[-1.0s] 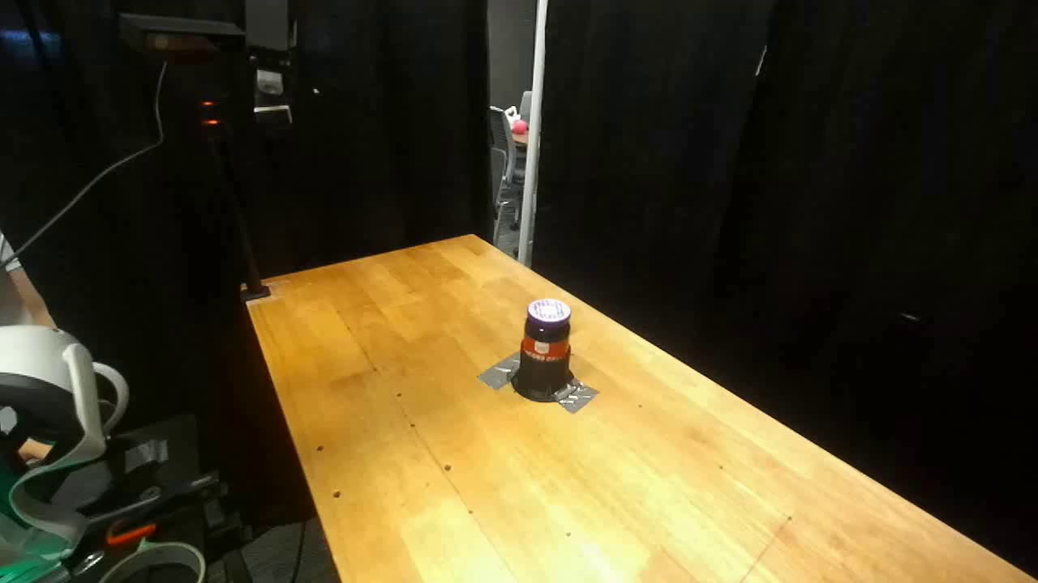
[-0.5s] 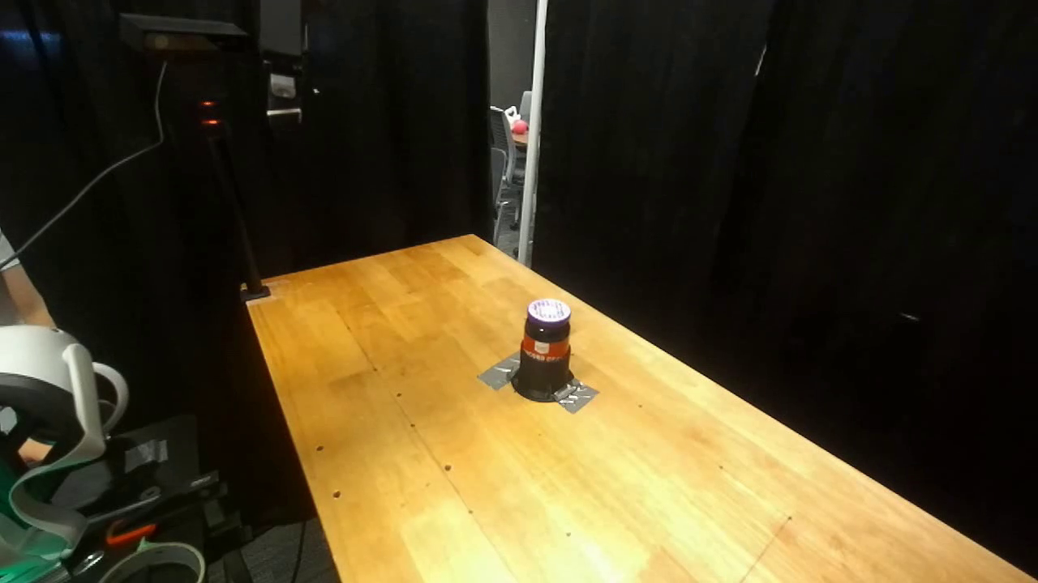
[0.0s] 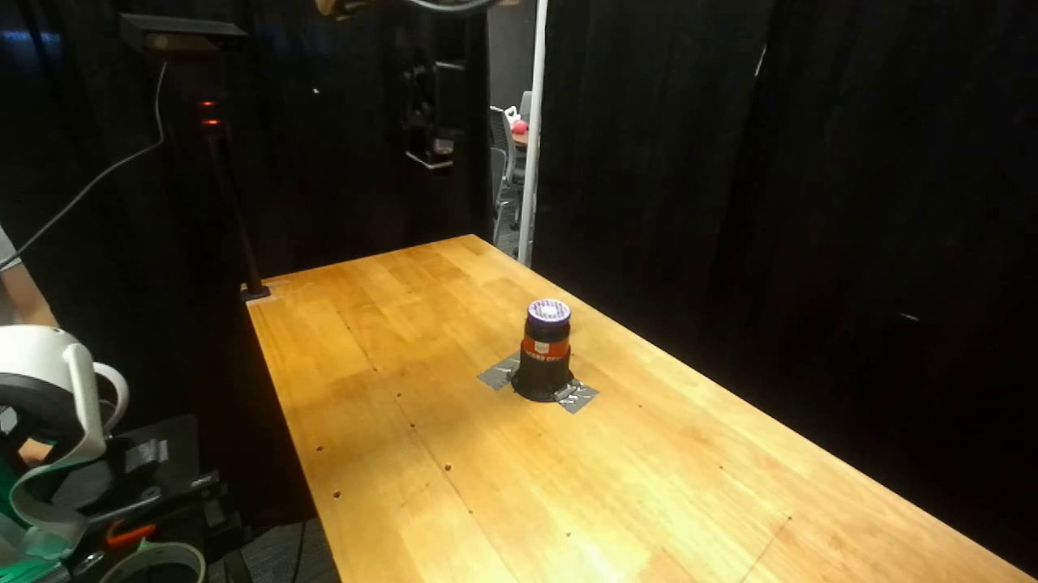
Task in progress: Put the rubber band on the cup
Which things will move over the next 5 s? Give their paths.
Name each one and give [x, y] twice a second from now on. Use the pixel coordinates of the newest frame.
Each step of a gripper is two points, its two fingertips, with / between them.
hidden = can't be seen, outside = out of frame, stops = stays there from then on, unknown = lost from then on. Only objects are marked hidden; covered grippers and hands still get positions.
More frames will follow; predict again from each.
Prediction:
thin rubber band: [428, 159] [511, 224] [545, 261] [562, 287] [564, 308] [553, 316] [541, 322] [538, 329] [537, 330] [530, 329] [526, 329]
gripper: [439, 174]/[417, 165] [527, 243]/[501, 223] [558, 279]/[533, 257] [574, 303]/[549, 280] [582, 326]/[558, 301] [563, 338]/[541, 310] [541, 346]/[517, 315] [545, 357]/[521, 325] [543, 353]/[519, 321] [532, 350]/[508, 317] [516, 359]/[495, 329]

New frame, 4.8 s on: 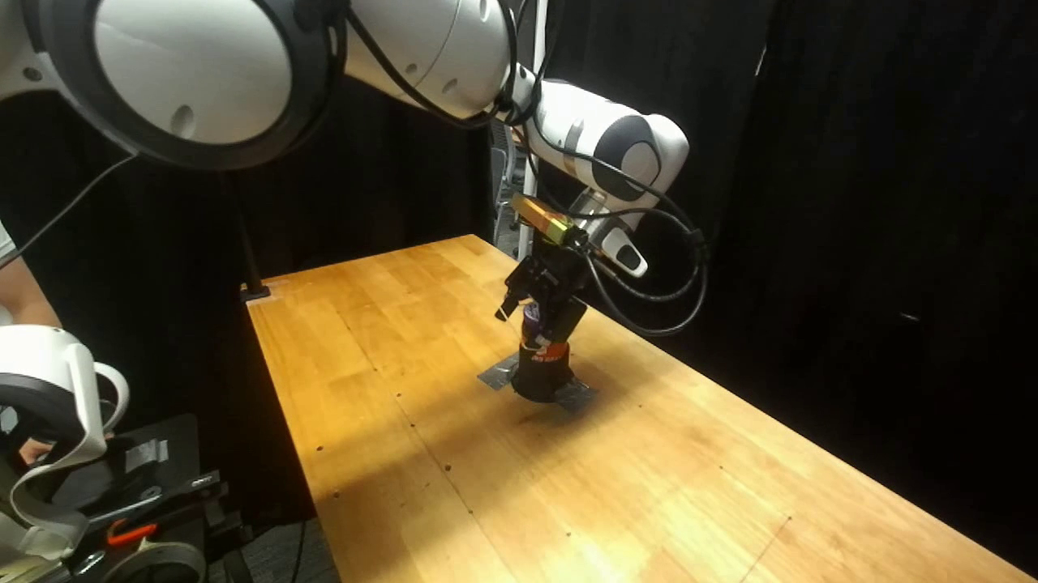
gripper: [524, 356]/[500, 322] [502, 356]/[489, 337] [492, 356]/[489, 351] [489, 363]/[486, 357] [495, 360]/[492, 354] [503, 359]/[500, 354] [512, 360]/[510, 354] [515, 348]/[513, 342] [516, 336]/[514, 331] [513, 322]/[511, 316] [508, 327]/[505, 320]

